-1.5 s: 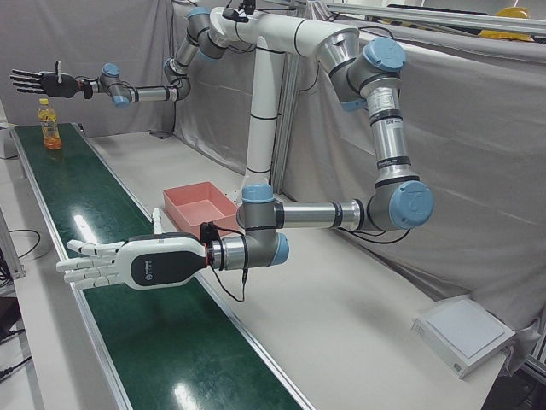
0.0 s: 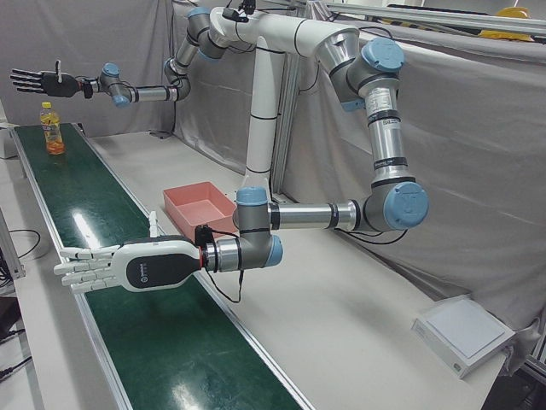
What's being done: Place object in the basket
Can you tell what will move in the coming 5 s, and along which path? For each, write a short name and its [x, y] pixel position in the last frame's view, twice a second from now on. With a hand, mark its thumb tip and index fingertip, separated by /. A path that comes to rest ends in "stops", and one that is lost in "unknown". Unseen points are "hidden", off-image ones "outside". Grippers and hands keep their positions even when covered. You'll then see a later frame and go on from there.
yellow-capped drink bottle: [52, 129] [53, 130] [54, 132] [54, 134] [55, 135] [56, 137] [57, 138] [58, 140] [59, 141] stops

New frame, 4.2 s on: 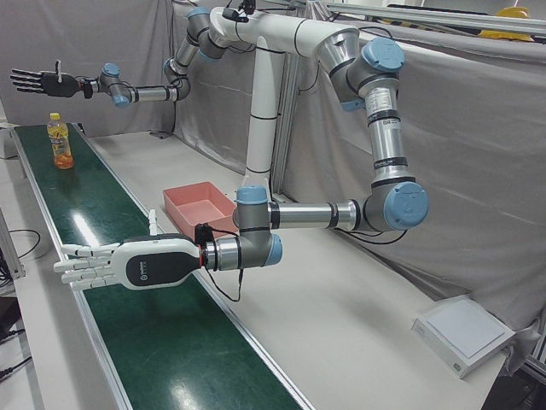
yellow-capped drink bottle: [60, 142] [61, 143] [61, 145] [63, 147] [64, 149] [65, 150] [66, 152] [67, 154] [69, 155] [70, 157] [71, 159]

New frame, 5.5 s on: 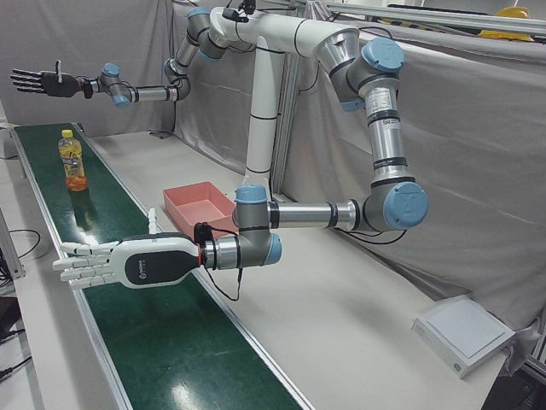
yellow-capped drink bottle: [73, 161] [74, 164] [75, 166] [77, 168] [78, 170] [79, 172] [81, 174] [82, 177] [84, 179] [85, 182] [87, 185]

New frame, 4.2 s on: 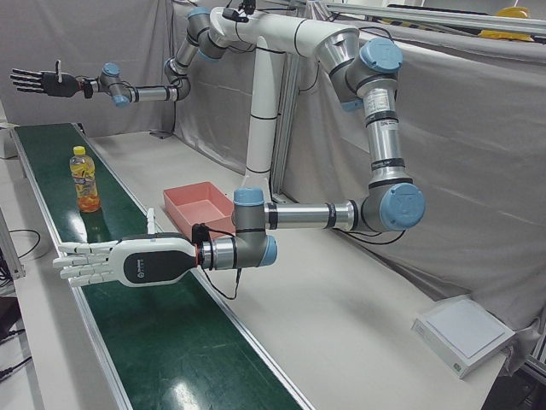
yellow-capped drink bottle: [84, 180] [86, 183] [88, 186] [89, 189] [91, 191] [93, 194] [95, 197] [96, 199] [98, 202] [100, 205] [102, 208]
right robot hand: [150, 208]/[58, 247] [149, 210]/[59, 248] [148, 211]/[60, 250] [148, 213]/[60, 251] [148, 213]/[61, 251] [145, 209]/[56, 239] [143, 205]/[52, 227] [145, 207]/[55, 226] [142, 202]/[55, 220] [138, 195]/[54, 213] [134, 189]/[53, 206]

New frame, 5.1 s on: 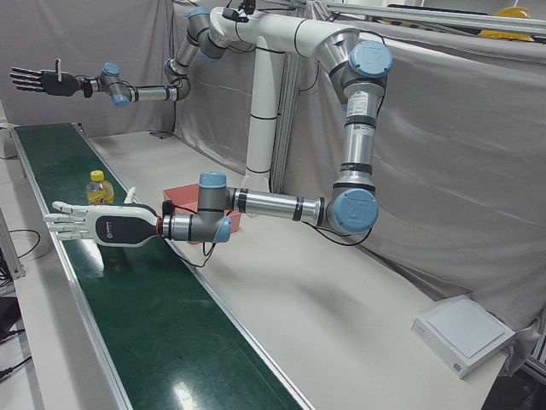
yellow-capped drink bottle: [102, 208] [103, 211] [107, 207] [113, 196] [123, 184] [148, 169] [174, 155] [184, 156] [192, 160] [197, 168] [196, 186]
right robot hand: [133, 188]/[53, 204] [133, 190]/[61, 200] [133, 187]/[72, 192] [133, 178]/[87, 180] [137, 169]/[104, 167] [161, 156]/[133, 153] [185, 144]/[161, 139] [199, 146]/[169, 141] [211, 150]/[172, 146] [219, 153]/[173, 148] [217, 152]/[165, 145]

